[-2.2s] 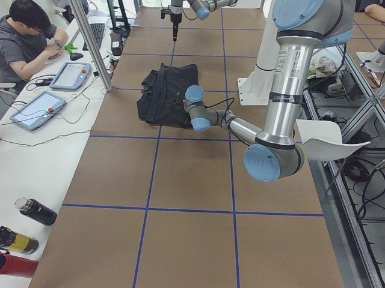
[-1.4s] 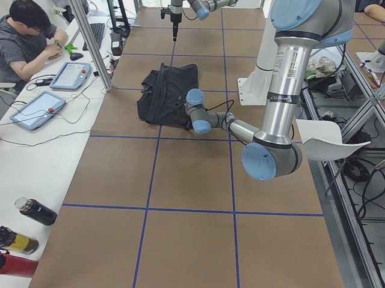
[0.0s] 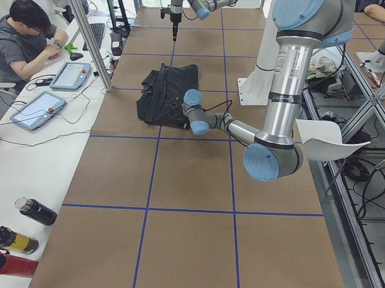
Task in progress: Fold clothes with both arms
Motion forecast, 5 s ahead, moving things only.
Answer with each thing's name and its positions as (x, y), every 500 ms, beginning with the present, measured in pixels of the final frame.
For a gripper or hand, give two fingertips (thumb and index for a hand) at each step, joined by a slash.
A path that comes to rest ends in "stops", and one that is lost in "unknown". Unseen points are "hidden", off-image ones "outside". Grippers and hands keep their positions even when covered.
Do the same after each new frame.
black shirt: (168, 95) (163, 98) (158, 101) (154, 104) (154, 104) (154, 104) (154, 104) (154, 104) (154, 104) (156, 102) (162, 100)
robot's left gripper: (186, 126)/(186, 125) (157, 137)/(157, 137) (129, 137)/(129, 137) (118, 138)/(122, 135) (110, 150)/(122, 138) (113, 150)/(124, 138) stops
robot's right gripper: (174, 41)/(175, 35) (174, 41)/(175, 35) (174, 41)/(175, 35) (174, 44)/(175, 38) (165, 60)/(167, 54) (163, 74)/(167, 68) (165, 79)/(171, 75) (167, 80)/(172, 77) (168, 80)/(170, 79) (170, 77)/(170, 77) (184, 69)/(184, 69)

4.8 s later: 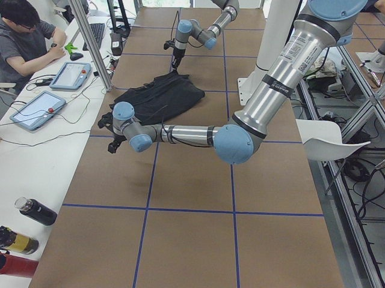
black shirt: (159, 100) (166, 99) (173, 97) (179, 96) stops
robot's right gripper: (175, 72)/(175, 72) (196, 70)/(197, 70) (208, 75)/(208, 74) (209, 75)/(210, 74) (200, 72)/(201, 68) (190, 82)/(191, 74) (179, 89)/(180, 78) stops

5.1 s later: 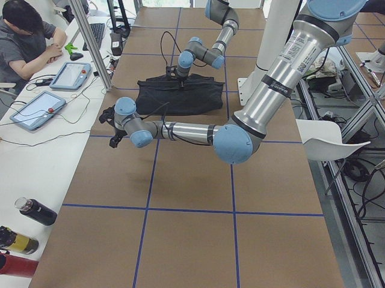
hand on the left: (58, 47)/(62, 51) (58, 47)/(62, 51) (58, 47)/(62, 51) (52, 43)/(56, 45) (44, 37)/(47, 36) (35, 31)/(38, 27) (42, 33)/(46, 31) (53, 38)/(58, 38) (59, 40)/(64, 42) stops
robot's right gripper: (180, 90)/(179, 78) (180, 84)/(177, 72) (181, 75)/(178, 64) (180, 73)/(177, 61) (185, 79)/(184, 68) (197, 85)/(197, 74) (203, 85)/(202, 72) (204, 83)/(202, 71) (206, 75)/(203, 63) (207, 68)/(204, 56) (193, 78)/(191, 66)

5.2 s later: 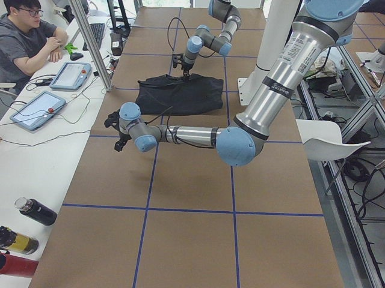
hand on the left: (58, 40)/(63, 42) (55, 35)/(60, 36) (53, 30)/(58, 31) (51, 26)/(55, 26) (50, 26)/(54, 25) (49, 25)/(54, 25) (48, 25)/(53, 25) (51, 27)/(56, 28) (57, 30)/(63, 31) (61, 33)/(67, 34) (61, 33)/(66, 35)
hand on the right: (50, 58)/(52, 62) (46, 43)/(46, 44) (42, 28)/(41, 26) (39, 15)/(36, 9) (41, 14)/(39, 8) (44, 13)/(42, 7) (50, 26)/(49, 21) (55, 35)/(56, 33) (60, 42)/(63, 44) (62, 46)/(66, 50) (58, 46)/(62, 50)
robot's left gripper: (121, 149)/(131, 137) (121, 149)/(131, 137) (121, 149)/(131, 137) (121, 149)/(131, 137) (120, 149)/(131, 137) (125, 142)/(134, 129) (158, 131)/(162, 117) (193, 121)/(194, 107) (215, 114)/(213, 101) (220, 110)/(217, 99) (220, 110)/(218, 102)
robot's right gripper: (184, 81)/(182, 70) (170, 86)/(169, 75) (167, 86)/(166, 75) (164, 81)/(162, 70) (164, 71)/(161, 61) (168, 68)/(166, 59) (187, 67)/(187, 59) (202, 67)/(203, 61) stops

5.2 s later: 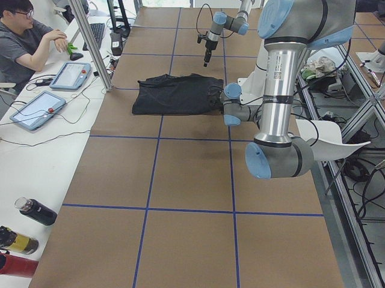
black shirt: (179, 95) (179, 95) (179, 95) (179, 95) (179, 95) (179, 95) (179, 95) (179, 95) (179, 95) (179, 95) (188, 92)
hand on the left: (61, 34)/(66, 36) (57, 29)/(62, 32) (55, 27)/(60, 29) (56, 29)/(60, 32) (55, 28)/(59, 31) (52, 27)/(57, 28) (47, 25)/(52, 25) (36, 23)/(37, 20) (25, 22)/(23, 16) (26, 23)/(24, 17) (36, 24)/(36, 19)
hand on the right: (57, 46)/(60, 50) (49, 32)/(48, 33) (42, 21)/(38, 19) (38, 17)/(34, 13) (39, 14)/(35, 9) (43, 11)/(40, 6) (46, 10)/(44, 4) (50, 11)/(47, 5) (53, 11)/(50, 5) (43, 22)/(40, 18) (39, 19)/(37, 13)
robot's left gripper: (220, 110)/(218, 102) (219, 109)/(218, 103) (219, 106)/(218, 106) (219, 106)/(218, 106) (219, 106)/(218, 106) (219, 105)/(219, 105) (219, 105)/(218, 105) (219, 105)/(218, 105) (219, 105)/(219, 105) (219, 103)/(219, 102) (225, 91)/(225, 91)
robot's right gripper: (204, 67)/(205, 61) (204, 67)/(205, 61) (204, 70)/(205, 64) (203, 75)/(206, 70) (207, 78)/(210, 73) (208, 81)/(212, 76) (208, 81)/(211, 77) (208, 81)/(210, 78) (209, 80)/(209, 80) (209, 79)/(209, 78) (215, 71)/(215, 71)

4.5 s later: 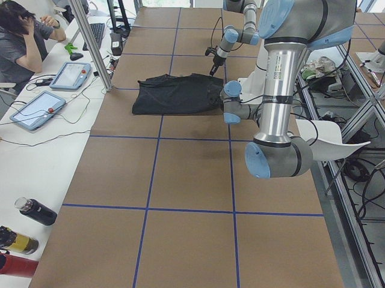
black shirt: (179, 95) (188, 92) (193, 90) (189, 90) (185, 90) (182, 91) (179, 91) (177, 92) (172, 92) stops
hand on the left: (25, 23)/(23, 17) (36, 23)/(36, 19) (43, 24)/(44, 20) (38, 23)/(40, 17) (34, 22)/(36, 15) (29, 21)/(32, 13) (26, 22)/(26, 14) (22, 22)/(20, 15) (20, 22)/(19, 14) (19, 22)/(19, 14) (16, 22)/(18, 15)
hand on the right: (43, 22)/(40, 19) (40, 19)/(37, 13) (38, 18)/(35, 10) (40, 21)/(37, 14) (42, 24)/(40, 18) (44, 28)/(42, 23) (46, 32)/(44, 31) (47, 37)/(45, 39) (47, 36)/(46, 35) (46, 29)/(44, 24) (44, 21)/(41, 16)
robot's left gripper: (219, 103)/(219, 103) (225, 91)/(224, 91) (230, 83)/(229, 83) (218, 86)/(218, 85) (199, 82)/(199, 81) (186, 82)/(186, 82) (175, 91)/(175, 90) (167, 97)/(167, 97) (161, 97)/(161, 97) (158, 97)/(158, 96) (156, 97)/(156, 96)
robot's right gripper: (209, 79)/(209, 78) (215, 71)/(215, 71) (226, 65)/(226, 64) (211, 68)/(212, 68) (195, 65)/(195, 64) (183, 64)/(184, 64) (174, 69)/(174, 68) (169, 72)/(170, 72) (166, 72)/(166, 71) stops

